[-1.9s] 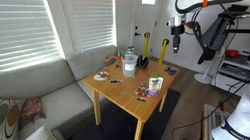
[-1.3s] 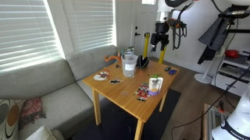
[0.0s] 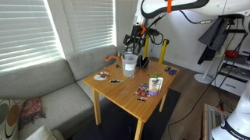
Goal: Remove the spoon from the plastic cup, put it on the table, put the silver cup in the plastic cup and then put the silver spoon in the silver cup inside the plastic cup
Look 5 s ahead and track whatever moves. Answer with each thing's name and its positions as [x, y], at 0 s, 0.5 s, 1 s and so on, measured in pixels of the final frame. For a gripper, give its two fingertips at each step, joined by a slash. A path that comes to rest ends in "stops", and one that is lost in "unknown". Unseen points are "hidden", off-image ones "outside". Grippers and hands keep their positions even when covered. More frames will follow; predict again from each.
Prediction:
silver spoon: [128, 65] [128, 65] [128, 65] [128, 65] [126, 65] [125, 64] [127, 57] [128, 51] [130, 47] [134, 46] [139, 52]
gripper: [138, 52]/[127, 51] [133, 56]/[122, 54] [126, 58]/[120, 57] [126, 57]/[118, 55] [123, 56]/[121, 56] [122, 55]/[121, 55] [122, 52]/[122, 52] [124, 44]/[124, 44] [129, 33]/[128, 33] [133, 32]/[132, 32] [137, 39]/[136, 39]

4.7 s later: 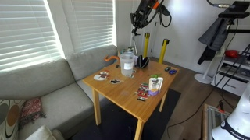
silver spoon: [135, 45] [141, 55] [144, 63] [147, 70] [149, 75] [151, 77] stops
gripper: [134, 34]/[133, 33] [139, 44]/[138, 44] [145, 57]/[144, 57] [145, 65]/[144, 65] [145, 70]/[145, 70] [146, 72]/[146, 72] [148, 73]/[145, 72] [151, 70]/[143, 68] [151, 54]/[141, 52] [142, 46]/[133, 43] [137, 53]/[127, 50]

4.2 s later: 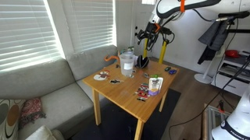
silver cup: [127, 59] [127, 59] [127, 59] [127, 56] [126, 49] [125, 42] [125, 44] [126, 47] [127, 53] [128, 61] [128, 64]
gripper: [149, 47]/[139, 45] [139, 49]/[129, 46] [136, 54]/[127, 51] [133, 55]/[129, 54] [132, 54]/[132, 54] [132, 41]/[131, 40] [129, 32]/[128, 32] [131, 40]/[130, 40] [133, 48]/[133, 48] [134, 56]/[133, 56] [135, 55]/[130, 55]

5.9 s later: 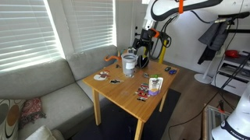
silver spoon: [151, 78] [151, 78] [151, 78] [151, 78] [151, 78] [151, 78] [152, 73] [148, 56] [140, 45] [132, 51] [129, 58]
gripper: [145, 55]/[135, 55] [153, 67]/[144, 68] [157, 74]/[149, 77] [157, 77]/[151, 79] [155, 76]/[149, 78] [153, 78]/[151, 79] [151, 76]/[151, 76] [151, 54]/[150, 54] [140, 43]/[139, 43] [130, 45]/[129, 45] [125, 50]/[125, 50]

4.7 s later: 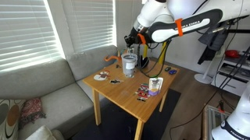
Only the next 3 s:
silver spoon: [130, 54] [128, 61] [128, 62] stops
gripper: [128, 46]/[127, 46] [125, 52]/[124, 52] [125, 53]/[124, 53] [127, 54]/[124, 54] [129, 51]/[121, 52] [134, 45]/[124, 45] [143, 41]/[133, 42]

